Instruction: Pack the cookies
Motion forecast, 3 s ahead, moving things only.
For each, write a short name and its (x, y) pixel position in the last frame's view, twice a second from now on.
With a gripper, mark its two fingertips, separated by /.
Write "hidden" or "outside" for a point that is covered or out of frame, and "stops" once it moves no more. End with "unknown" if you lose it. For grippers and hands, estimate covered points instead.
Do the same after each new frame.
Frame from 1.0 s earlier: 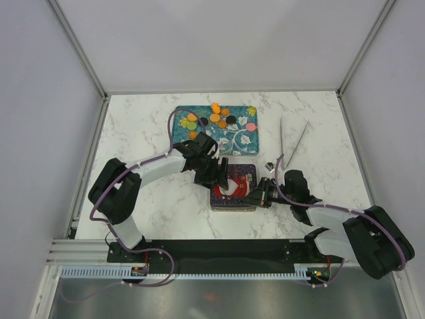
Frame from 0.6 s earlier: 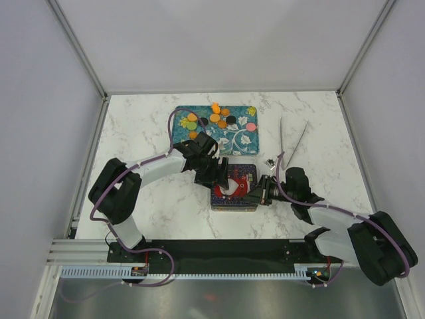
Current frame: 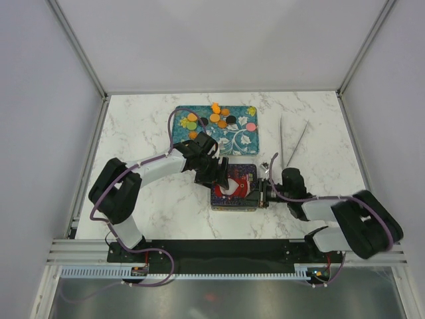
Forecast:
robot's left gripper: (211, 187)/(228, 188) (212, 187)/(228, 188) (211, 186)/(228, 187) (211, 186)/(227, 187) (210, 183)/(227, 184) (200, 158)/(217, 159) (182, 157)/(200, 162)
robot's right gripper: (238, 204)/(238, 204) (238, 205)/(238, 205) (239, 173)/(239, 173) (234, 164)/(234, 164) (236, 163)/(236, 163) (245, 128)/(256, 132) (272, 140)/(292, 144)

